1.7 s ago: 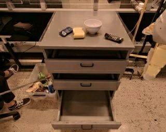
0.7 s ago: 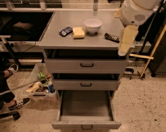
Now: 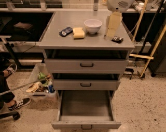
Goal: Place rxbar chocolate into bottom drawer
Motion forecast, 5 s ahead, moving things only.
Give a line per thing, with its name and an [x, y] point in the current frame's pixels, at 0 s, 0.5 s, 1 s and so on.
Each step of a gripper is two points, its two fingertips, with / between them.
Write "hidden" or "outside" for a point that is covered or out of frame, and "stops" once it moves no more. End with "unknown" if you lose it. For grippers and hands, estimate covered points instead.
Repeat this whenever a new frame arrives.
robot gripper with yellow fingers: [108, 39]/[103, 4] [112, 40]/[107, 5] [117, 39]/[116, 7] [114, 43]/[113, 17] [112, 44]/[112, 19] [112, 45]/[113, 22] [110, 50]/[112, 29] [109, 51]/[111, 33] [108, 50]/[110, 34] [108, 49]/[110, 34] [109, 48]/[110, 35]

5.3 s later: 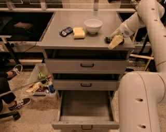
black chocolate rxbar: [114, 40] [118, 40] [120, 39] [121, 38] [122, 37] [129, 33] [131, 31] [138, 31] [146, 30] [145, 31] [133, 36]
robot gripper with yellow fingers: [110, 48]/[111, 37] [112, 43]/[113, 36] [113, 41]/[114, 35] [114, 40]/[115, 34] [115, 39]/[116, 34] [120, 36]/[120, 31] [122, 35]/[122, 29] [128, 35]/[128, 29] [135, 34]/[136, 26] [133, 35]/[135, 27] [121, 39]/[123, 31]

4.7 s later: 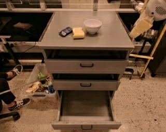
black chocolate rxbar: [143, 32] [128, 38] [117, 44] [110, 54] [104, 71] [101, 83] [97, 95] [94, 102] [91, 102] [89, 102] [89, 105]
robot gripper with yellow fingers: [131, 36]/[133, 28] [116, 40]/[119, 33] [106, 46]/[109, 39] [99, 56]/[103, 49] [94, 71]/[98, 66] [92, 83]/[95, 78] [89, 94]/[92, 90] [86, 102]/[89, 98] [85, 101]/[88, 98] [84, 101]/[86, 99] [84, 104]/[87, 101]

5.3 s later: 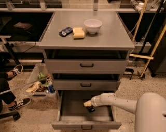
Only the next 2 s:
black chocolate rxbar: [89, 106] [92, 109] [93, 110] [93, 110] [94, 111]
robot gripper with yellow fingers: [85, 105]/[87, 103] [87, 108]/[89, 106] [89, 109]/[90, 107] [89, 110]/[90, 107] [90, 110]/[90, 108]

